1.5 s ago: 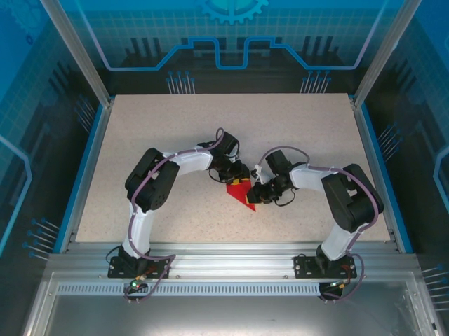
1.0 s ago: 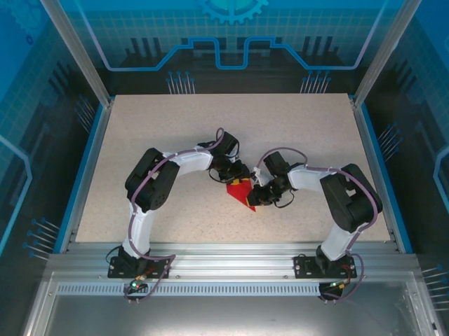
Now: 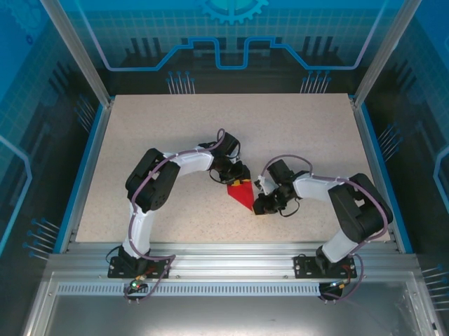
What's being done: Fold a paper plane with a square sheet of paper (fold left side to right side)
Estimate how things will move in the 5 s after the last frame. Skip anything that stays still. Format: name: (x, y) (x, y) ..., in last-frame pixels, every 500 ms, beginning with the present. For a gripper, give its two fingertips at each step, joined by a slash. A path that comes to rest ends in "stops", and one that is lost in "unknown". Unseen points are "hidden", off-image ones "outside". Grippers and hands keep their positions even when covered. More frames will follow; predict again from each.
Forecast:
robot's left gripper: (241, 184)/(247, 181) (241, 184)/(247, 181) (241, 184)/(248, 181) (238, 183)/(245, 180) (232, 174)/(239, 170) (217, 166)/(225, 163) (241, 189)/(248, 188) (238, 189)/(245, 186) (234, 178)/(240, 176) (239, 173)/(245, 170) (236, 175)/(242, 173)
robot's right gripper: (254, 214)/(256, 214) (255, 210)/(258, 209) (250, 206)/(252, 206) stops

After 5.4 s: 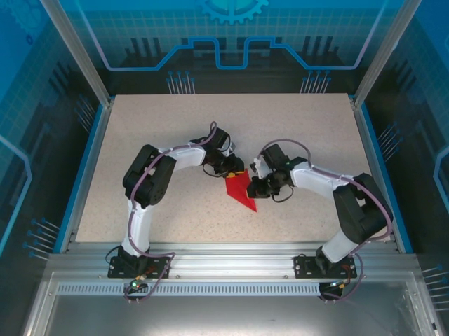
red folded paper: (241, 188) (241, 188) (241, 188) (241, 188) (241, 188) (241, 188) (241, 188) (241, 187) (241, 188) (242, 185) (244, 169)
robot's left gripper: (236, 175)/(242, 173) (236, 175)/(242, 173) (236, 175)/(242, 173) (237, 175)/(242, 173) (237, 175)/(242, 173) (236, 175)/(242, 173) (236, 175)/(243, 173) (231, 162)/(242, 157) (228, 175)/(238, 170) (238, 175)/(244, 172) (243, 162)/(244, 162)
robot's right gripper: (248, 197)/(249, 197) (239, 192)/(240, 192) (242, 196)/(243, 196) (248, 205)/(249, 205) (240, 191)/(241, 191) (246, 199)/(247, 199) (254, 209)/(256, 209) (260, 200)/(267, 200) (256, 189)/(265, 188) (259, 184)/(270, 184) (263, 171)/(275, 172)

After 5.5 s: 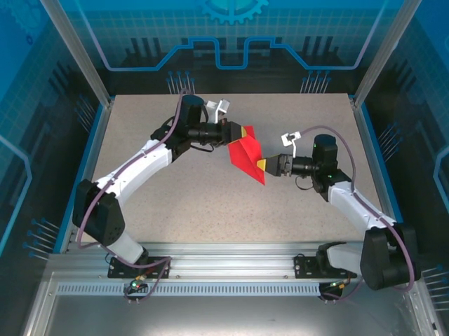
red folded paper: (247, 153) (248, 153) (249, 154) (250, 154) (250, 158) (245, 164) (241, 172) (239, 180) (240, 183) (240, 183) (243, 181)
robot's left gripper: (244, 135)/(246, 135) (248, 135)/(249, 134) (248, 135)/(249, 135) (248, 135)/(249, 134) (240, 138)/(247, 135) (190, 145)/(205, 141) (162, 150)/(181, 144) (163, 153)/(183, 147) (193, 172)/(211, 165) (227, 181)/(240, 176) (236, 175)/(236, 175)
robot's right gripper: (258, 164)/(262, 162) (251, 161)/(254, 159) (258, 165)/(261, 164) (252, 169)/(254, 169) (255, 171)/(257, 171) (250, 178)/(254, 176) (252, 179)/(253, 174) (244, 202)/(247, 183) (248, 199)/(267, 180) (260, 180)/(277, 180) (257, 178)/(268, 179)

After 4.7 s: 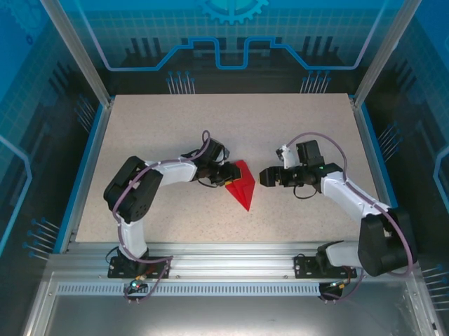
red folded paper: (241, 183) (245, 180) (246, 183) (246, 186) (247, 189) (248, 188) (251, 191) (248, 195) (248, 196) (246, 197) (245, 198)
robot's left gripper: (233, 181)/(240, 178) (239, 176)/(239, 175) (240, 179)/(241, 179) (241, 180)/(241, 179) (229, 184)/(237, 181) (241, 190)/(248, 190) (245, 194)/(252, 194) (247, 200)/(253, 199) (244, 203)/(250, 202) (240, 206)/(245, 205) (240, 206)/(244, 206)
robot's right gripper: (259, 179)/(274, 179) (255, 176)/(265, 177) (251, 171)/(258, 172) (253, 174)/(255, 175) (257, 178)/(257, 178) (260, 176)/(260, 176) (261, 180)/(261, 180) (258, 184)/(258, 184) (257, 183)/(262, 184) (261, 189)/(269, 191) (255, 201)/(263, 204)

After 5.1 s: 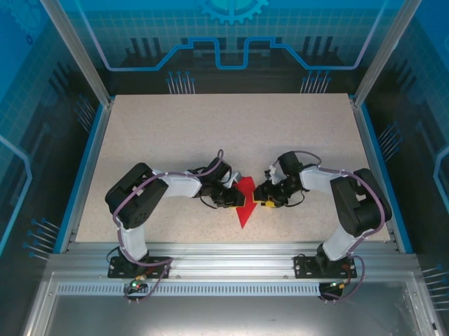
robot's left gripper: (240, 206)/(244, 206) (240, 206)/(244, 206) (240, 206)/(244, 206) (238, 201)/(244, 201) (244, 199)/(249, 198) (244, 204)/(250, 202) (237, 208)/(242, 207) (237, 208)/(241, 207) (235, 204)/(240, 203) (240, 209)/(244, 208) (241, 209)/(244, 208)
robot's right gripper: (253, 201)/(261, 205) (254, 201)/(260, 204) (251, 198)/(253, 199) (254, 197)/(254, 197) (258, 195)/(258, 195) (257, 196)/(257, 196) (255, 198)/(257, 198) (256, 202)/(256, 202) (256, 201)/(256, 201) (255, 202)/(256, 202) (252, 205)/(256, 205)

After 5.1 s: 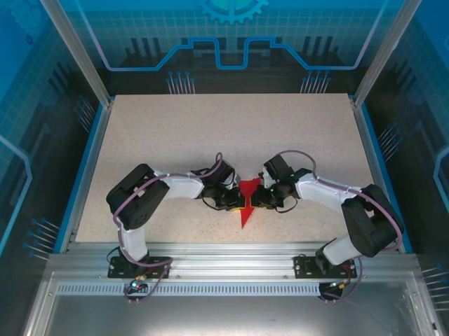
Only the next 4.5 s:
red folded paper: (248, 199) (247, 198) (246, 200) (245, 199) (244, 198) (243, 197) (243, 195) stops
robot's left gripper: (241, 209)/(244, 208) (241, 209)/(244, 208) (241, 209)/(244, 208) (242, 208)/(244, 208) (237, 204)/(243, 203) (240, 216)/(250, 217) (240, 212)/(251, 214) (237, 206)/(248, 211) (232, 197)/(242, 197) (229, 196)/(238, 194)
robot's right gripper: (252, 205)/(256, 206) (251, 202)/(253, 203) (250, 204)/(251, 204) (249, 203)/(250, 203) (249, 203)/(250, 203) (249, 201)/(250, 201) (249, 200)/(250, 201) (254, 197)/(255, 197) (252, 199)/(254, 199) (249, 201)/(252, 201)

